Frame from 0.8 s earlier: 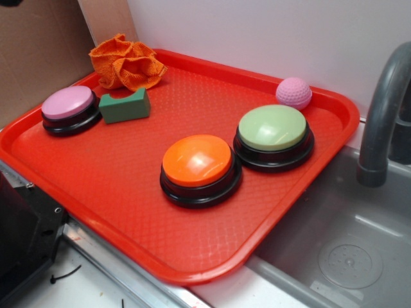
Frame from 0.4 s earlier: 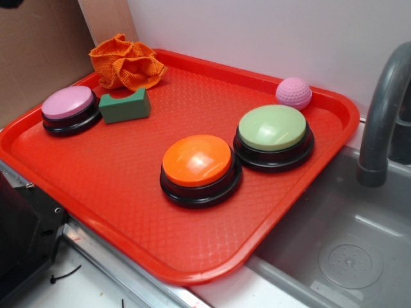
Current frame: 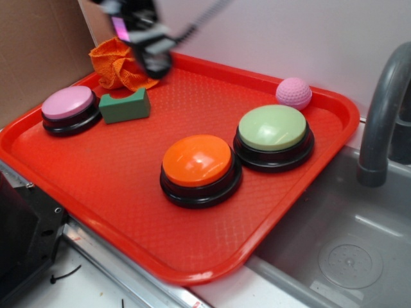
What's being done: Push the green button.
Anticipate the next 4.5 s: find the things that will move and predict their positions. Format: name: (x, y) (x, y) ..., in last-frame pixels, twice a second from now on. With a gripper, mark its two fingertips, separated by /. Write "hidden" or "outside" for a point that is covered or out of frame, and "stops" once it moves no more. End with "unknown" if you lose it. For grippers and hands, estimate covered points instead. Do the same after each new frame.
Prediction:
robot's right gripper: (136, 55)/(157, 78) (175, 72)/(191, 101) (223, 78)/(242, 112) (263, 95)/(285, 127) (279, 113)/(303, 143) (279, 116)/(300, 148) (276, 96)/(295, 129) (274, 83)/(292, 115) (263, 80)/(282, 112) (259, 69)/(278, 102)

